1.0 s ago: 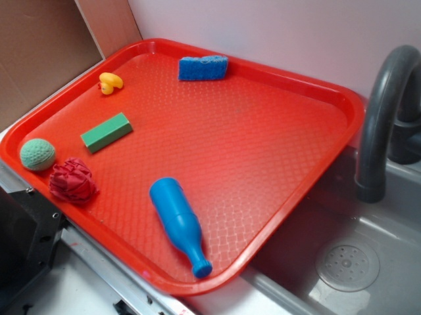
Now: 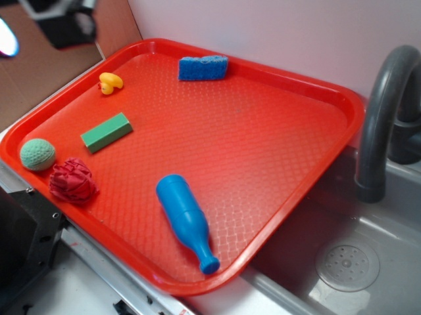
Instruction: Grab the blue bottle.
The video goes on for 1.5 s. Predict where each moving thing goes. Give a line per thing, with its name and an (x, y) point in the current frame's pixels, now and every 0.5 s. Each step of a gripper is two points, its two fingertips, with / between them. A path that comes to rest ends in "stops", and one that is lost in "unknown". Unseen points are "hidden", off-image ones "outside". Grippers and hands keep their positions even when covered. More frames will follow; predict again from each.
robot's right gripper: (18, 50)/(81, 37) (121, 144)/(185, 122) (172, 232)/(236, 218) (191, 249)/(242, 240)

